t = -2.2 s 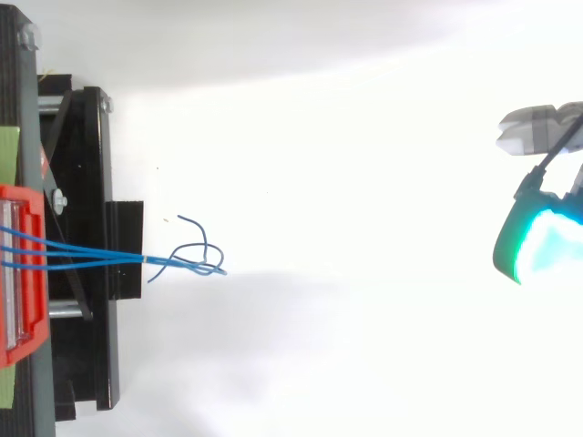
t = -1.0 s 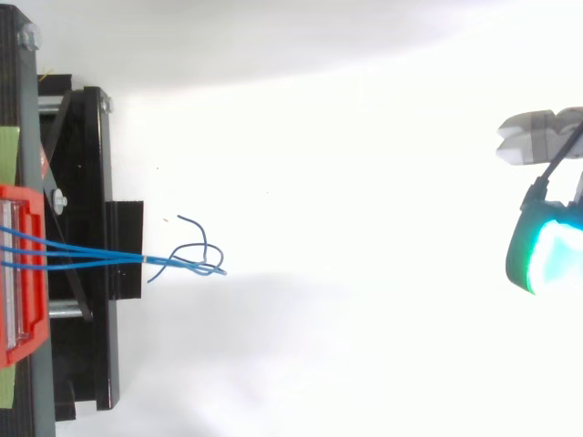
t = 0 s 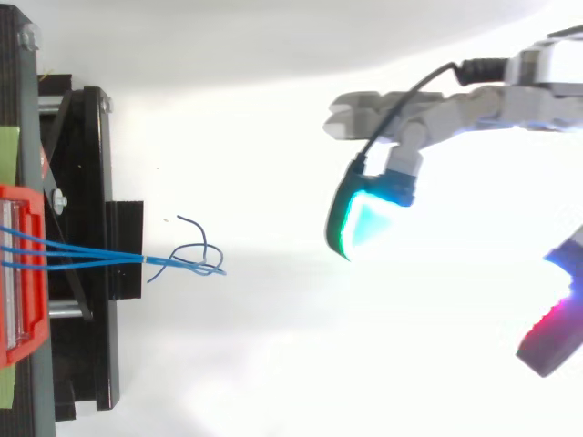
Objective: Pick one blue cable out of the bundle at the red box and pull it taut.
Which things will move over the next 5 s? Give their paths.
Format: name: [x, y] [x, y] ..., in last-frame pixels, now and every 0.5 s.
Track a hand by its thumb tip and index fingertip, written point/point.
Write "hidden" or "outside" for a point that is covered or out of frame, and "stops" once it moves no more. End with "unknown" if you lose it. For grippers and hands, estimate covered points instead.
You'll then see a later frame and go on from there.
blue cable: [137, 259] [137, 259] [137, 259] [137, 259] [137, 259] [137, 259] [138, 259] [139, 259] [144, 258] [152, 257] [159, 255]
blue cable: [137, 257] [137, 257] [137, 257] [137, 257] [137, 257] [137, 257] [137, 258] [137, 259] [137, 263] [137, 269] [137, 273]
robot hand with glowing fingertips: [513, 341]/[363, 257] [401, 191]/[293, 106] [282, 208]/[195, 126] [250, 271]/[174, 197] [212, 307]/[147, 243] [171, 326]/[115, 270] [158, 315]/[115, 275] [144, 303]/[116, 280] [150, 303]/[125, 282] [168, 311]/[139, 282] [183, 316]/[153, 281]

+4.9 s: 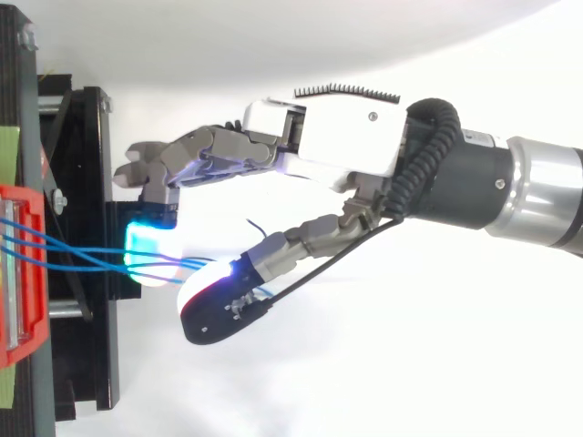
blue cable: [159, 256] [161, 254] [163, 253] [164, 252] [164, 251] [164, 252] [165, 253] [169, 250] [172, 251] [176, 251] [180, 251]
blue cable: [137, 273] [137, 274] [138, 274] [139, 275] [138, 274] [138, 275] [139, 276] [140, 275] [141, 278] [143, 280] [144, 283]
blue cable: [129, 267] [129, 267] [129, 268] [129, 267] [129, 267] [129, 268] [129, 270] [129, 266] [126, 274] [122, 282] [118, 290]
robot hand with glowing fingertips: [183, 317]/[151, 281] [182, 310]/[159, 280] [181, 304]/[166, 278] [185, 310]/[166, 277] [173, 300]/[162, 277] [181, 306]/[165, 279] [180, 301]/[172, 279] [174, 282]/[175, 276] [184, 292]/[179, 276] [195, 302]/[183, 276] [205, 312]/[187, 277]

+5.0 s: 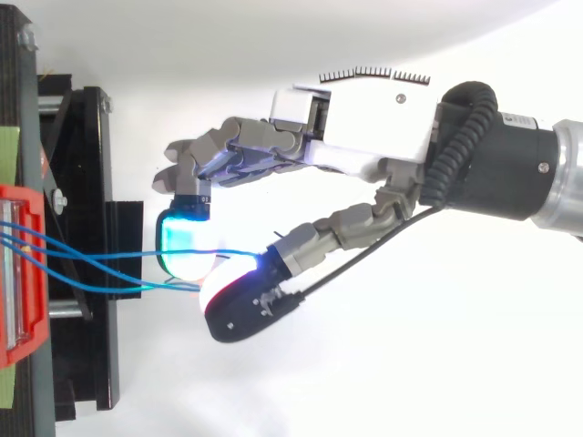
blue cable: [180, 251] [180, 249] [180, 249] [182, 249] [193, 247] [210, 247] [216, 245] [219, 243] [223, 241] stops
blue cable: [118, 290] [114, 296] [111, 300] [111, 297] [111, 297] [111, 298] [110, 301] [109, 304] stops
robot hand with glowing fingertips: [205, 312]/[187, 277] [190, 291]/[189, 277] [184, 281]/[189, 277] [179, 268]/[188, 276] [182, 269]/[192, 275] [204, 271]/[214, 272] [215, 269]/[225, 269] [221, 267]/[231, 266] [227, 265]/[237, 264] stops

